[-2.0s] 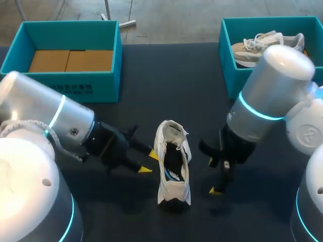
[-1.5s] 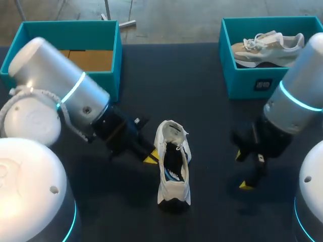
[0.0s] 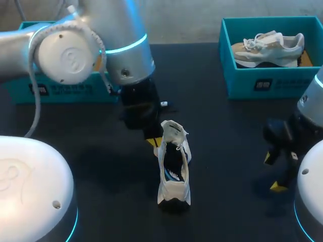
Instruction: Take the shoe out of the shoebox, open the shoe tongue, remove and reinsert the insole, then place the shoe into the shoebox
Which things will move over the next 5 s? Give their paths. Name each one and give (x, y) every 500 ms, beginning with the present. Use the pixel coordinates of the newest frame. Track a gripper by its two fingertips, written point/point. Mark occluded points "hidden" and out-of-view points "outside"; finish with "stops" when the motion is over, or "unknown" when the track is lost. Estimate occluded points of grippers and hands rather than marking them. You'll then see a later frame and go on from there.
robot's left gripper: (158, 146)/(157, 146) (161, 155)/(161, 155) (165, 156)/(164, 156) (165, 164)/(165, 164) (167, 173)/(166, 173) (166, 178)/(166, 178) (170, 181)/(170, 181) (164, 181)/(163, 180) (170, 187)/(169, 187) (174, 181)/(173, 181) (170, 189)/(169, 189)

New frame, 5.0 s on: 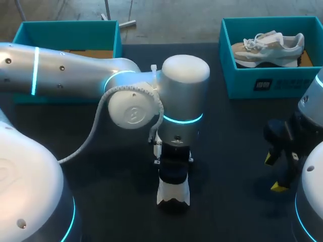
robot's left gripper: (170, 189)/(169, 189) (177, 183)/(177, 183) (174, 191)/(174, 191) (176, 181)/(175, 181) (169, 183)/(169, 183) (177, 177)/(177, 177) (175, 162)/(175, 162) (174, 163)/(173, 163) (184, 162)/(162, 164) (187, 159)/(159, 160) (185, 150)/(157, 152)

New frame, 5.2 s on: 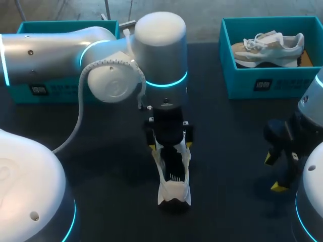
robot's left gripper: (184, 146)/(156, 148) (181, 127)/(153, 131) (178, 120)/(165, 123) (176, 139)/(167, 140) (174, 140)/(165, 142) (174, 152)/(166, 153) (172, 154)/(146, 163) (176, 152)/(145, 162) (172, 166)/(144, 183) (166, 172)/(151, 198) (175, 172)/(166, 199)

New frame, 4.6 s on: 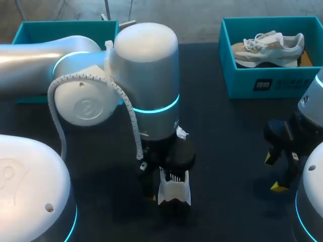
white sneaker with black logo: (174, 164) (174, 164) (174, 164) (174, 164) (174, 164) (174, 164) (172, 154) (166, 129) (156, 101) (145, 77) (118, 45)
robot's left gripper: (166, 172)/(153, 198) (176, 173)/(168, 200) (179, 181)/(175, 208) (173, 188)/(172, 215) (173, 190)/(172, 215) (174, 199)/(174, 209) (174, 198)/(173, 203) (166, 164)/(166, 169) (154, 145)/(154, 150) (143, 116)/(143, 121) (112, 71)/(111, 75)

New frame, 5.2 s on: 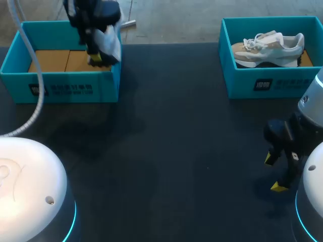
white sneaker with black logo: (106, 31) (101, 29) (77, 7) (60, 2) (49, 2) (47, 2) (51, 4) (53, 9) (56, 19) (59, 30) (62, 42)
robot's left gripper: (98, 55)/(97, 59) (94, 52)/(93, 56) (70, 23)/(69, 27) (53, 9)/(52, 12) (32, 8)/(29, 10) (23, 9)/(18, 11) (19, 8)/(14, 9) (12, 9)/(7, 9) (15, 16)/(10, 15) (18, 29)/(13, 28) (22, 40)/(17, 40)

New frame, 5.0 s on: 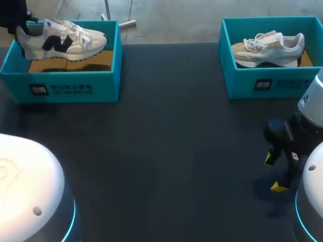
white sneaker with black logo: (62, 42) (62, 42) (61, 49) (61, 55) (61, 60) (63, 63) (64, 67) (68, 70) stops
robot's left gripper: (22, 40)/(17, 40) (21, 42)/(17, 41) (18, 47)/(14, 46) (22, 52)/(18, 51) (20, 60)/(15, 59) (22, 66)/(18, 65) (25, 70)/(21, 69) (31, 72)/(26, 71) (31, 75)/(27, 74) (34, 75)/(25, 73) (36, 65)/(20, 63)

